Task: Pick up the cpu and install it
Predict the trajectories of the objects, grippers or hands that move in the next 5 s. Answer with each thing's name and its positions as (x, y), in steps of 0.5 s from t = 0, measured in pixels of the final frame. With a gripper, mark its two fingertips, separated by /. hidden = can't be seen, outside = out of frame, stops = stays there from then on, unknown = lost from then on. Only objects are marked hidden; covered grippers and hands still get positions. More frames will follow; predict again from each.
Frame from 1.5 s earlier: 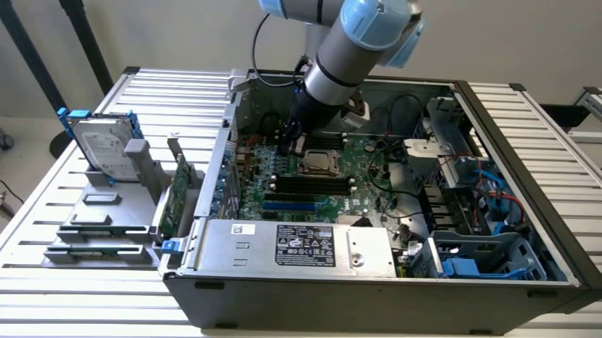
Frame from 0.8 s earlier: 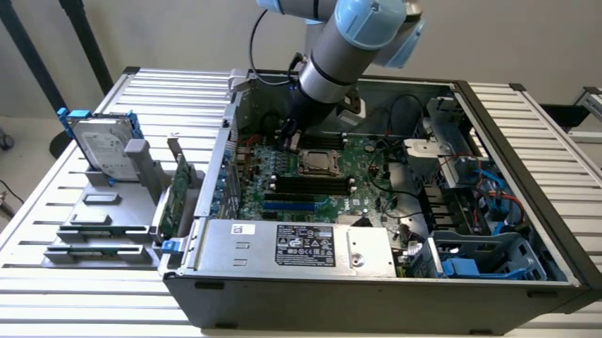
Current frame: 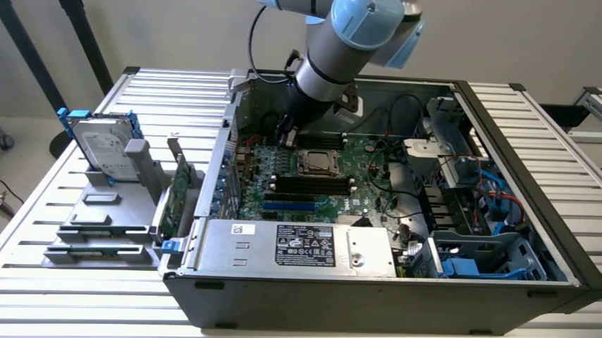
gripper: (278, 146)/(278, 146) (277, 145)/(277, 145) (276, 145)/(276, 145) (276, 144)/(276, 144) (278, 143)/(278, 143) (279, 140)/(279, 140) (279, 136)/(279, 135) (280, 132)/(280, 132) stops

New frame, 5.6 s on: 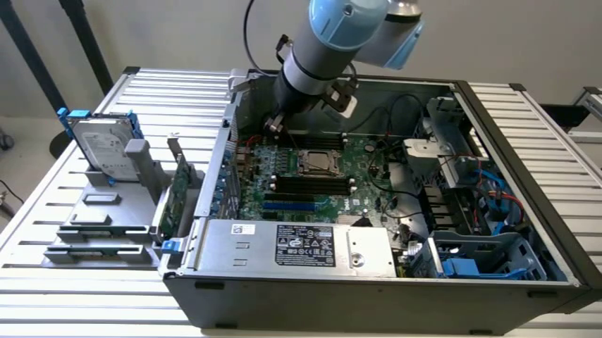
thin metal CPU socket lever: (293, 140) (293, 140) (293, 139) (294, 139) (294, 139) (295, 138) (297, 138) (300, 138) (306, 139) (310, 140) (310, 140)
gripper: (277, 128)/(278, 128) (279, 126)/(279, 126) (281, 125)/(281, 124) (282, 124)/(283, 124) (284, 124)/(284, 124) (286, 123)/(286, 123) (289, 123)/(289, 122) (293, 123)/(293, 122) (298, 123)/(298, 123) (301, 123)/(301, 123) (302, 125)/(302, 125)

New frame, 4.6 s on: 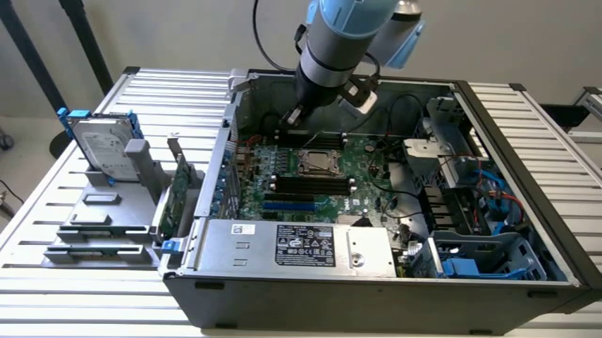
gripper: (301, 123)/(301, 123) (302, 126)/(302, 125) (302, 129)/(302, 128) (302, 132)/(302, 132) (301, 135)/(301, 135) (301, 138)/(301, 138) (301, 141)/(301, 141) (301, 144)/(301, 144) stops

